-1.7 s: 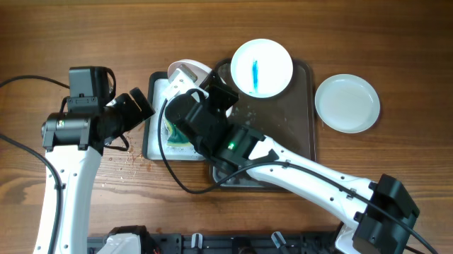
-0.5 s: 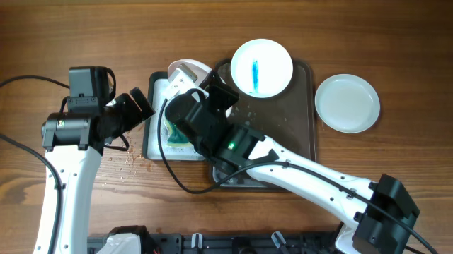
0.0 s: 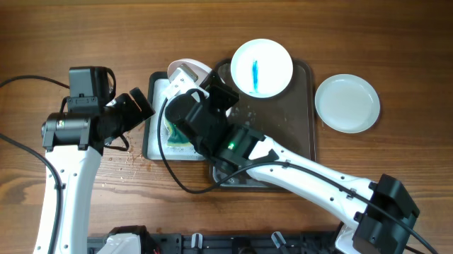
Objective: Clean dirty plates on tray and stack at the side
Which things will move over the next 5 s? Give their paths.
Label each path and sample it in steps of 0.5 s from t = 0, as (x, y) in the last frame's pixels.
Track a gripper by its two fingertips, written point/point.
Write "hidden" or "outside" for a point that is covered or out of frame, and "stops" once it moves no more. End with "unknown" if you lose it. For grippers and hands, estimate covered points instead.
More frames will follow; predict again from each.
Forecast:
pinkish white plate: (200, 91) (201, 103) (282, 85) (344, 86) (348, 101) stops
white plate: (262, 68) (262, 68) (262, 68) (262, 68) (262, 68) (262, 68) (262, 68) (270, 84) (260, 125) (258, 135) (258, 135)
robot's left gripper: (117, 125)/(148, 104) (117, 125)/(148, 104) (117, 125)/(148, 104) (117, 125)/(148, 104) (117, 125)/(148, 104) (117, 126)/(148, 104) (117, 126)/(148, 104) (116, 118)/(148, 97) (148, 135)/(179, 119) (182, 137)/(184, 137) (165, 130)/(185, 123)
robot's right gripper: (214, 73)/(214, 72) (214, 84)/(214, 84) (317, 73)/(317, 73) (389, 110)/(389, 110) (348, 76)/(364, 82) (294, 63)/(309, 61) (286, 69)/(297, 69) (301, 79)/(301, 79) (288, 135)/(288, 135) (282, 139)/(296, 140) (285, 137)/(300, 138)

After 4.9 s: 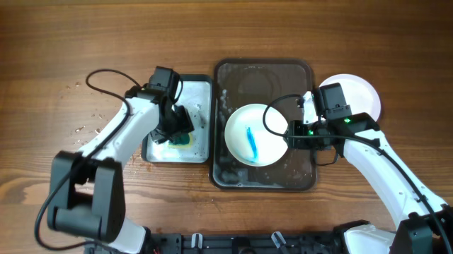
white plate: (258, 135) (258, 135) (258, 135) (258, 135) (259, 134) (264, 134) (265, 132) (269, 130) stops
green and yellow sponge: (179, 129) (176, 132) (174, 133) (175, 123) (195, 116) (238, 130) (256, 135) (263, 133) (264, 137) (263, 137) (273, 133)
robot's left gripper: (170, 136)/(189, 129) (173, 120)/(173, 120) (169, 135)/(176, 132) (172, 105)/(172, 105) (181, 106)/(181, 106) (252, 124)/(252, 124) (249, 135)/(249, 135) (263, 126)/(263, 126) (281, 143)/(281, 143) (238, 128)/(238, 128) (279, 138)/(279, 138)
robot's right gripper: (285, 137)/(299, 138) (286, 138)/(300, 140) (286, 138)/(301, 140) (292, 132)/(309, 134) (285, 137)/(298, 138) (296, 138)/(296, 138) (295, 138)/(296, 138) (299, 138)/(299, 138) (299, 138)/(299, 138) (294, 138)/(294, 139) (299, 138)/(299, 138)

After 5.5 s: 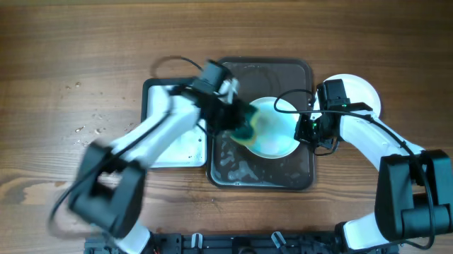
white plate: (272, 128) (245, 119) (218, 111) (201, 106) (193, 103) (193, 102) (193, 101) (244, 88) (318, 72) (339, 93) (348, 101)
green and yellow sponge: (244, 123) (211, 131) (178, 138) (165, 140) stops
robot's left gripper: (247, 125)/(247, 125) (166, 132)/(167, 132) (132, 116)/(163, 99) (111, 113)/(144, 92) stops
robot's right gripper: (298, 138)/(299, 138) (298, 139)/(298, 139) (272, 106)/(272, 106) (214, 87)/(214, 86) (212, 89)/(212, 89) (213, 88)/(213, 88) (212, 84)/(212, 84) (237, 91)/(237, 91) (375, 87)/(375, 87) (349, 98)/(369, 115) (254, 146)/(278, 140)

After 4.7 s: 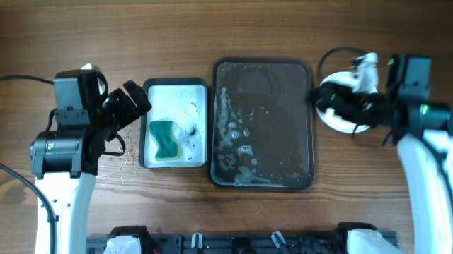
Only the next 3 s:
robot's left gripper: (111, 113)/(144, 92) (111, 113)/(144, 92) (111, 113)/(144, 92) (111, 113)/(144, 92) (111, 113)/(144, 92) (97, 121)/(132, 102) (115, 133)/(153, 134)
robot's right gripper: (300, 99)/(326, 105) (257, 146)/(283, 136) (317, 144)/(357, 134) (305, 136)/(338, 129) stops

